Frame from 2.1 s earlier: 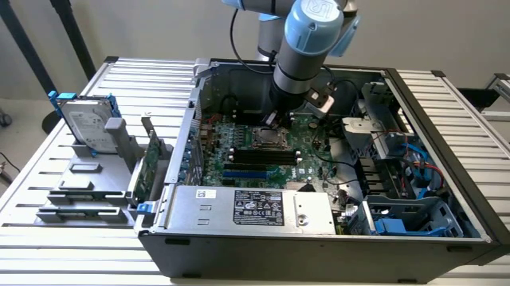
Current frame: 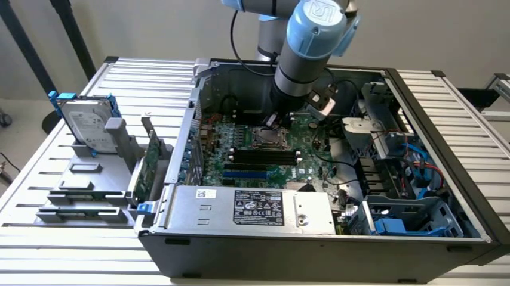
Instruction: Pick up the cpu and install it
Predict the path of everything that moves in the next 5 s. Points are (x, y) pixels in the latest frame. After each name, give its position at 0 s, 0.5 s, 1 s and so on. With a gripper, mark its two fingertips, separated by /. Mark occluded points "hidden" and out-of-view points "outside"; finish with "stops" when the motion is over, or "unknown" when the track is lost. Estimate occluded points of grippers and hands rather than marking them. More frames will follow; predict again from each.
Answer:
gripper: (277, 127)/(277, 127) (277, 127)/(277, 127) (277, 127)/(277, 127) (277, 127)/(277, 127) (277, 126)/(277, 126) (277, 124)/(277, 124) (273, 124)/(273, 124) (269, 123)/(269, 123) stops

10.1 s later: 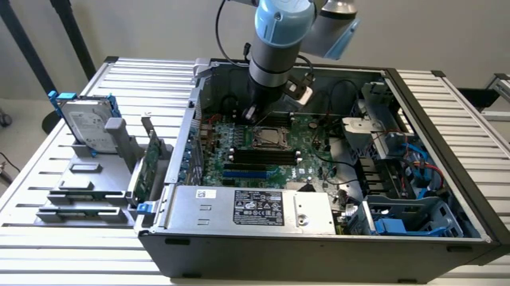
gripper: (258, 120)/(258, 120) (258, 120)/(258, 120) (258, 121)/(258, 120) (258, 121)/(258, 121) (259, 121)/(259, 121) (260, 122)/(260, 122) (262, 123)/(262, 123) (264, 124)/(264, 124) (266, 125)/(266, 124) stops

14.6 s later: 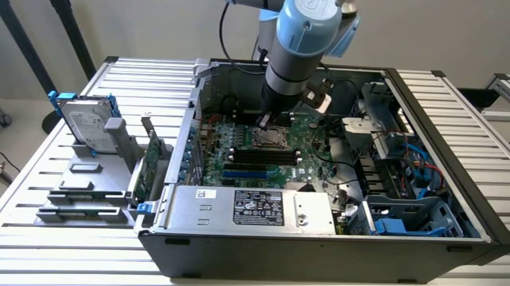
gripper: (270, 125)/(270, 125) (268, 126)/(268, 126) (266, 128)/(266, 128) (264, 130)/(265, 129) (264, 131)/(264, 130) (264, 131)/(264, 131) (263, 132)/(263, 131) (260, 133)/(260, 132) (258, 135)/(258, 135) stops

